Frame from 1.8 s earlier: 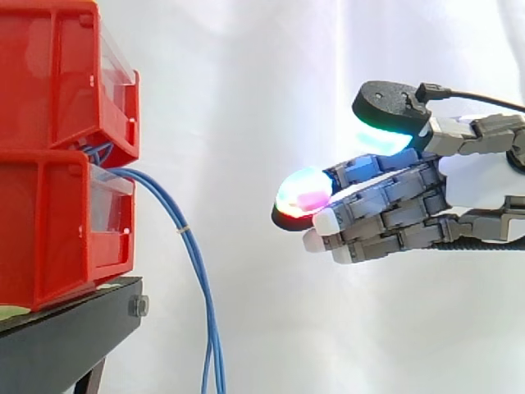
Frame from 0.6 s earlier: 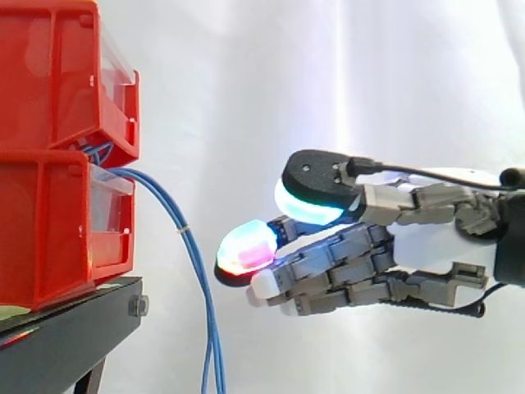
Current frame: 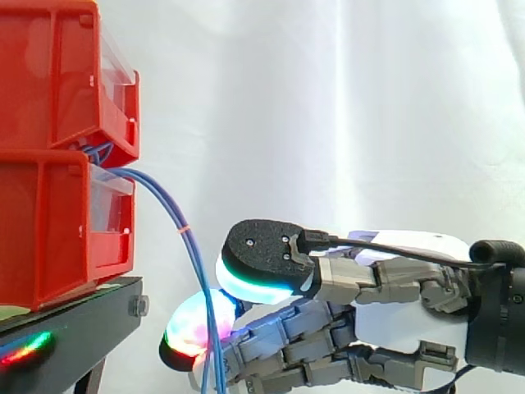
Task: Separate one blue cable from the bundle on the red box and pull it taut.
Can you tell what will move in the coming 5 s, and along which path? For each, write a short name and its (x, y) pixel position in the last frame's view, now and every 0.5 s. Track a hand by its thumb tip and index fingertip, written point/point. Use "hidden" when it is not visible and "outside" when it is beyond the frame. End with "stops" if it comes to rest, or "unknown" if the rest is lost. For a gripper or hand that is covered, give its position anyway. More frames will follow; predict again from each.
single blue cable: (195, 253) (208, 250) (224, 245) (235, 240) (246, 235) (247, 236) (247, 239) (246, 239) (267, 227) (285, 213) (295, 193)
tied blue cable bundle: (194, 256) (207, 254) (203, 249) (225, 246) (247, 243) (242, 246) (231, 251) (220, 256) (209, 256) (191, 254) (201, 258)
five-fingered robot hand: (240, 286)/(193, 320) (231, 283)/(199, 300) (210, 250)/(185, 268) (217, 212)/(190, 247) (223, 174)/(194, 227) (226, 185)/(201, 233) (228, 209)/(208, 246) (228, 231)/(214, 256) (234, 192)/(222, 230) (240, 171)/(231, 206) (248, 149)/(238, 179)

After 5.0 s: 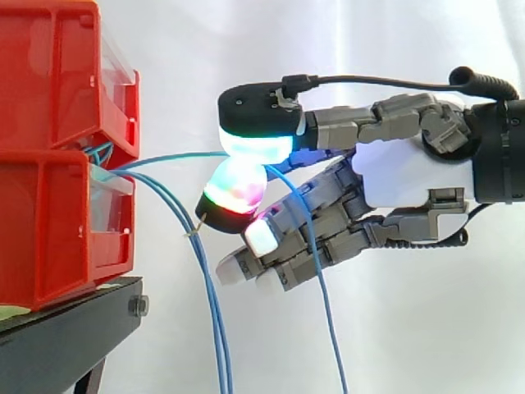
single blue cable: (295, 193) (298, 194) (302, 194) (305, 192) (297, 183) (305, 191) (315, 192) (320, 194) (316, 215) (310, 226) (308, 228)
tied blue cable bundle: (201, 258) (198, 257) (196, 256) (194, 256) (194, 256) (194, 256) (194, 256) (194, 256) (185, 258) stops
five-fingered robot hand: (248, 149)/(238, 179) (253, 154)/(244, 185) (256, 156)/(248, 187) (256, 148)/(249, 183) (256, 145)/(249, 182) (257, 149)/(249, 183) (267, 155)/(261, 189) (273, 159)/(268, 195) (284, 188)/(278, 224) (289, 206)/(282, 241) (288, 208)/(282, 243)

